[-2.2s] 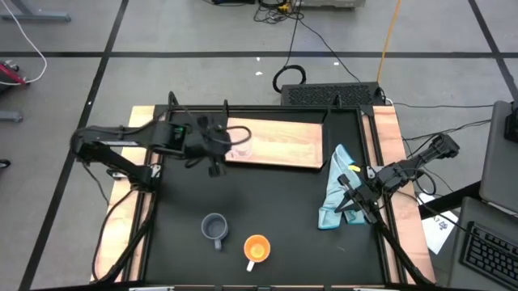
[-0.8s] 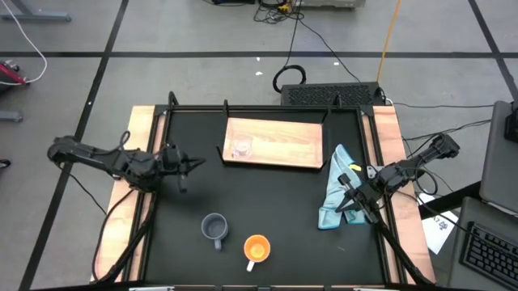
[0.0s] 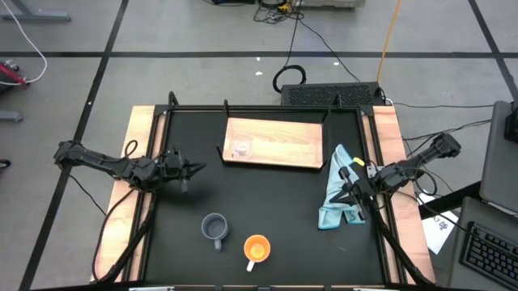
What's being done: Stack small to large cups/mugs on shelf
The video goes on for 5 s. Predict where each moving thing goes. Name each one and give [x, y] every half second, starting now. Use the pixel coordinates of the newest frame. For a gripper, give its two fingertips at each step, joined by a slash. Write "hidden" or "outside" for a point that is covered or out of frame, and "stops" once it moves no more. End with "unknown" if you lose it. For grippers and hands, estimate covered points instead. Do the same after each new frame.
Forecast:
left gripper: [206, 166]/[206, 164] [206, 166]/[206, 164] [206, 166]/[206, 164] [206, 166]/[206, 164] [207, 167]/[207, 165] [207, 168]/[207, 167] [207, 168]/[207, 167] [207, 170]/[207, 168] [208, 172]/[208, 170] [208, 177]/[208, 176] [208, 186]/[208, 184]
right gripper: [329, 200]/[329, 202] [327, 201]/[328, 203] [323, 204]/[324, 205] [320, 206]/[320, 207] [316, 203]/[317, 205] [315, 202]/[315, 204] [317, 205]/[318, 207] [318, 214]/[319, 216] [316, 226]/[318, 228] stops

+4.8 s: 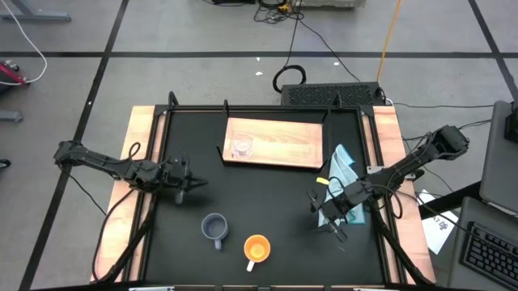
left gripper: [208, 183]/[208, 181] [207, 191]/[207, 189] [203, 205]/[206, 200] [206, 207]/[208, 201] [210, 215]/[212, 209] [210, 224]/[215, 219] [207, 225]/[215, 220] [205, 223]/[215, 219] [207, 220]/[215, 218] [210, 221]/[217, 218] [214, 220]/[220, 218]
right gripper: [316, 228]/[318, 230] [317, 228]/[319, 230] [315, 224]/[316, 226] [320, 209]/[321, 210] stops

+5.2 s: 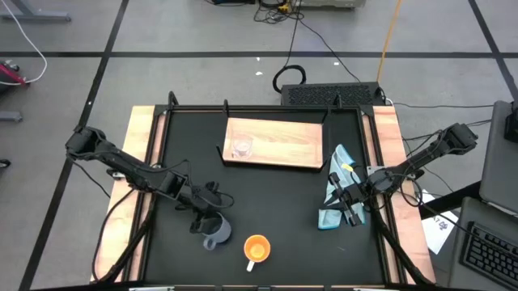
grey mug: [216, 229] [219, 214] [216, 202] [217, 195] [221, 186] [230, 168] [254, 152] [265, 147] [271, 146] [271, 148] [268, 151]
left gripper: [215, 220]/[221, 217] [220, 202]/[225, 198] [216, 189]/[221, 186] [216, 182]/[219, 179] [219, 173]/[221, 170] [227, 154]/[229, 152] [252, 139]/[256, 136] [265, 137]/[269, 133] [272, 139]/[275, 134] [272, 142]/[274, 137] [270, 145]/[272, 140]

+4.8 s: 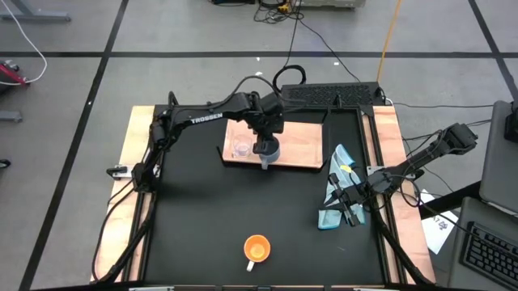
left gripper: [270, 145]/[272, 140] [269, 146]/[272, 142] [269, 149]/[271, 144] [270, 148]/[272, 143] [269, 146]/[272, 141] [268, 147]/[271, 141] [268, 148]/[271, 141] [267, 148]/[272, 140] [268, 143]/[272, 135] [262, 138]/[265, 132] [252, 133]/[253, 129]

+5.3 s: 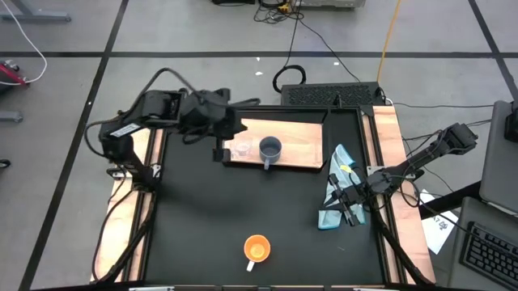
left gripper: [246, 130]/[246, 127] [229, 147]/[229, 144] [216, 160]/[216, 158] [210, 164]/[210, 162] [204, 159]/[204, 157] [206, 166]/[206, 164] stops
right gripper: [319, 208]/[320, 209] [319, 208]/[320, 209] [319, 208]/[320, 209] [319, 208]/[320, 209] [319, 208]/[320, 209] [319, 208]/[320, 209] [319, 208]/[320, 209] [319, 208]/[320, 209] [319, 208]/[320, 209] [317, 209]/[318, 210] [306, 210]/[307, 212]

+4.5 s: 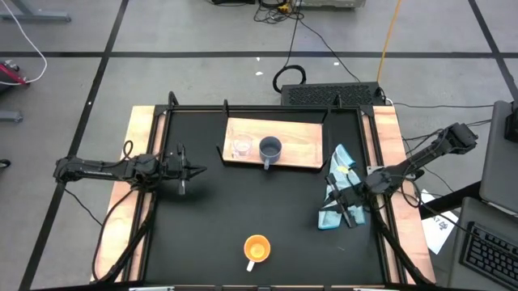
right gripper: [317, 209]/[318, 210] [306, 210]/[307, 212] [295, 215]/[295, 217] [288, 218]/[289, 220] [281, 221]/[283, 223] [274, 229]/[276, 231] [266, 240]/[270, 242] [260, 249]/[266, 253] [256, 246]/[262, 252] [255, 243]/[261, 249] [254, 241]/[260, 245]

